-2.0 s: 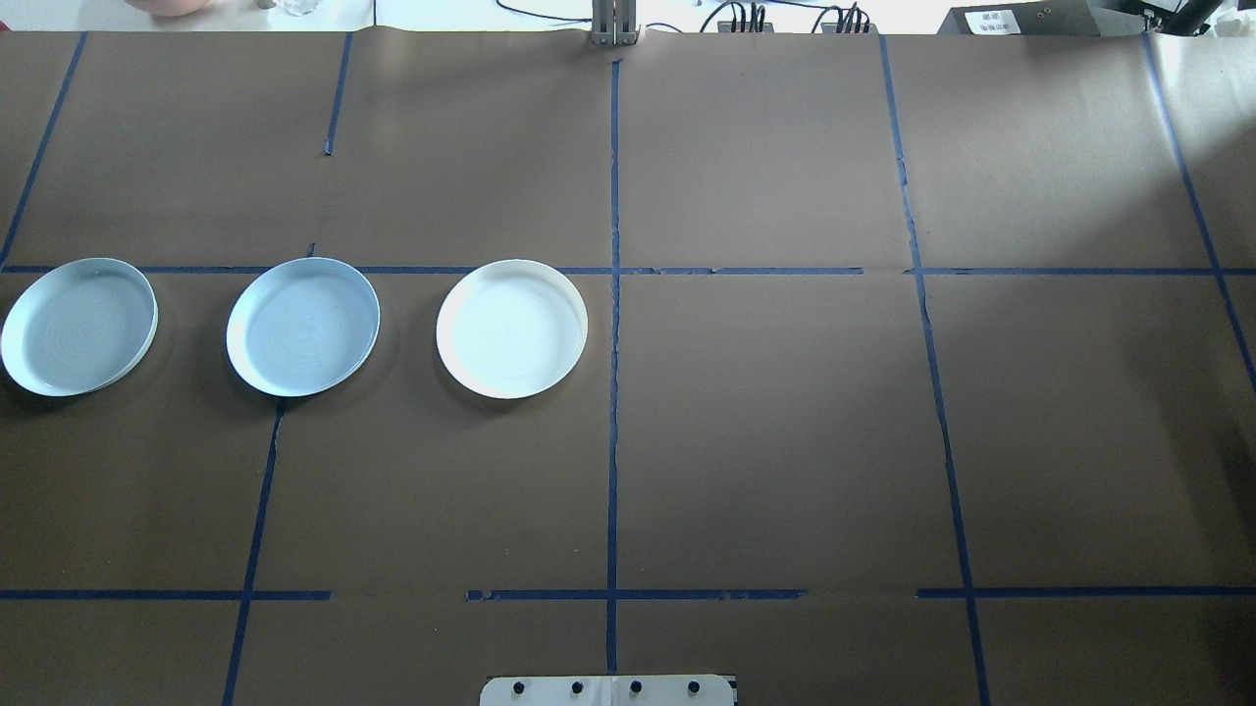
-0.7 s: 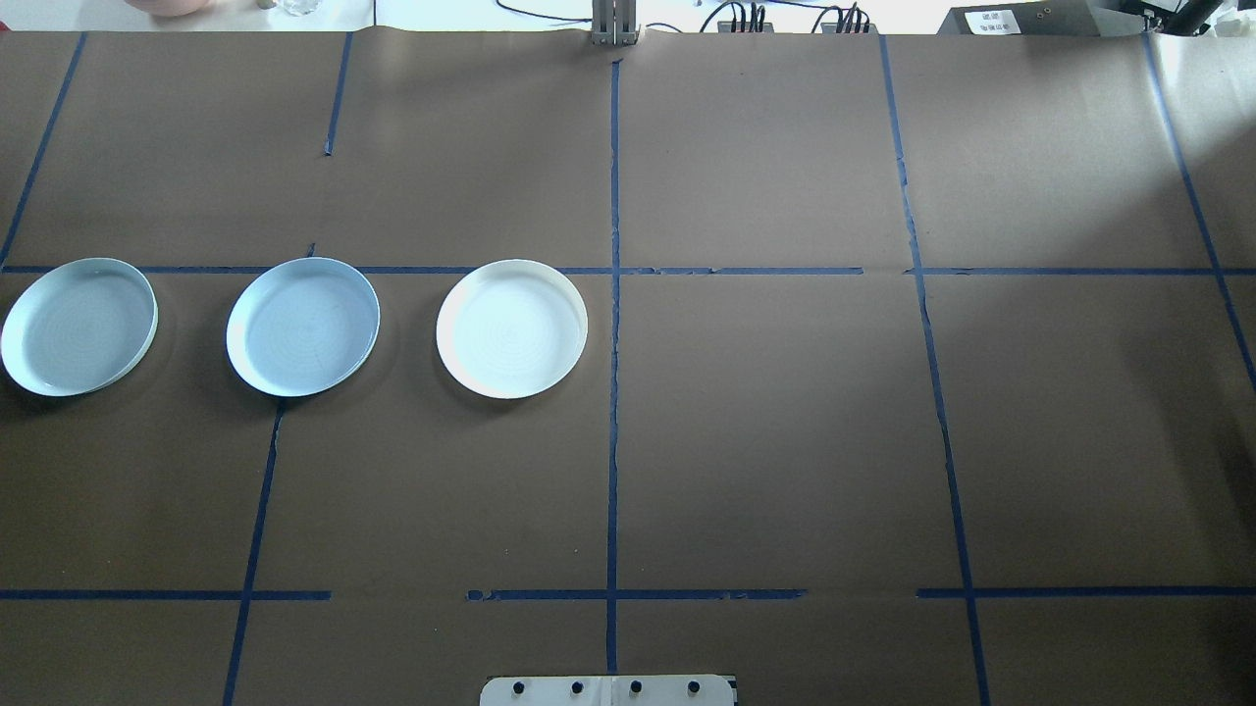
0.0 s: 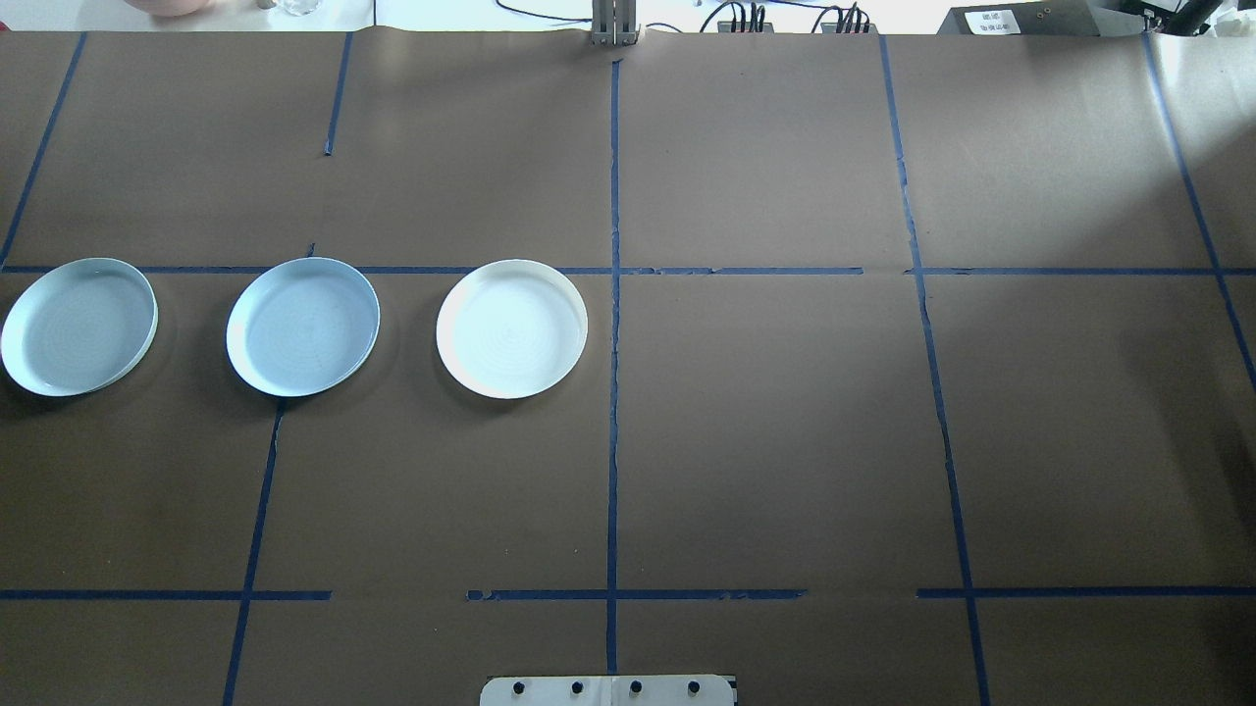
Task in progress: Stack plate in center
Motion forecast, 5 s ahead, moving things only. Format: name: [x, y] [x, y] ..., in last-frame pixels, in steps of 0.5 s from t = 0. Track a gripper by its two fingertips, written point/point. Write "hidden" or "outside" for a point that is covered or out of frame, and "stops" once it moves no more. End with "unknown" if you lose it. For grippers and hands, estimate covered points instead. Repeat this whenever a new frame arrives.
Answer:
pale blue plate: [78, 326] [78, 326] [78, 326] [78, 326] [78, 326] [81, 326] [86, 326] [105, 309] [128, 290] [156, 290] [193, 302]
robot gripper: outside outside outside outside [22, 314]/[3, 328] [35, 316]/[15, 329] [36, 320]/[28, 326] [48, 301]/[42, 308] [68, 277]/[62, 285] [95, 286]/[88, 294] [133, 298]/[125, 306]

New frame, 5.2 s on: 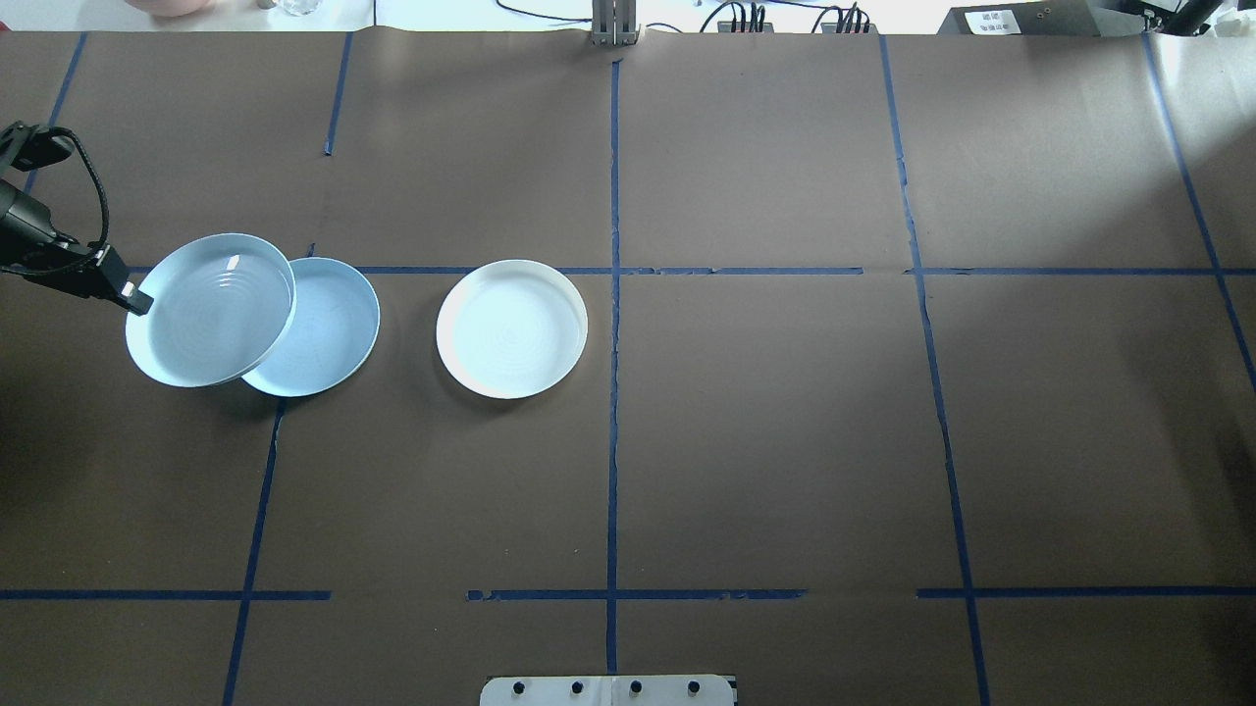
pale blue plate: [210, 310] [259, 310] [293, 324] [297, 324] [293, 317] [301, 324] stops
robot gripper: [151, 304]/[143, 312] [198, 304]/[190, 314] [232, 320]/[226, 328] [235, 321]/[229, 328] [231, 313]/[224, 321] [236, 306]/[212, 317] [270, 279]/[215, 297] [360, 256]/[297, 279] [407, 292]/[347, 312] [452, 330]/[393, 348] [465, 338]/[413, 352]

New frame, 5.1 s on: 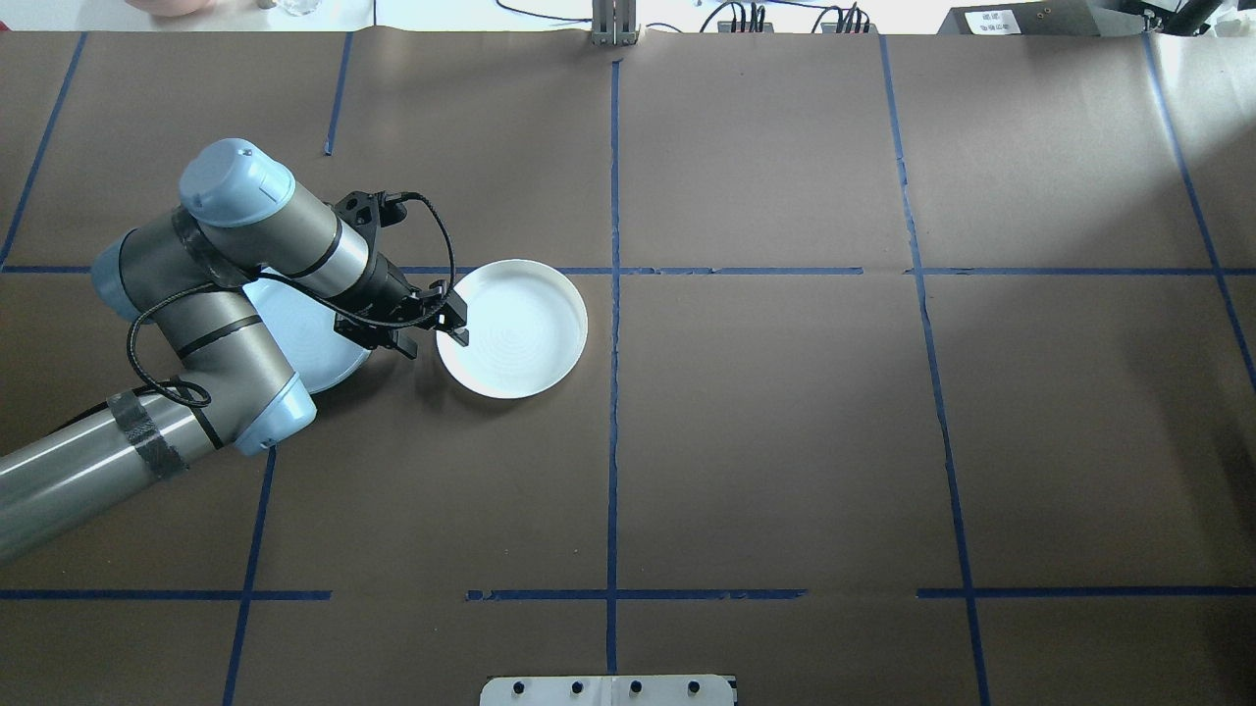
white plate: [512, 329] [513, 331] [516, 339] [473, 267] [386, 258] [314, 282] [286, 301] [286, 304] [291, 302] [296, 312] [300, 324]
robot gripper: [467, 339]/[416, 353] [457, 347]/[438, 355] [451, 349]/[443, 354] [404, 276]/[399, 284] [316, 265]/[310, 273] [245, 285]/[239, 293] [217, 302]/[211, 309] [219, 304]/[213, 312] [224, 302]/[219, 310] [216, 284]/[183, 295] [181, 259]/[117, 270]

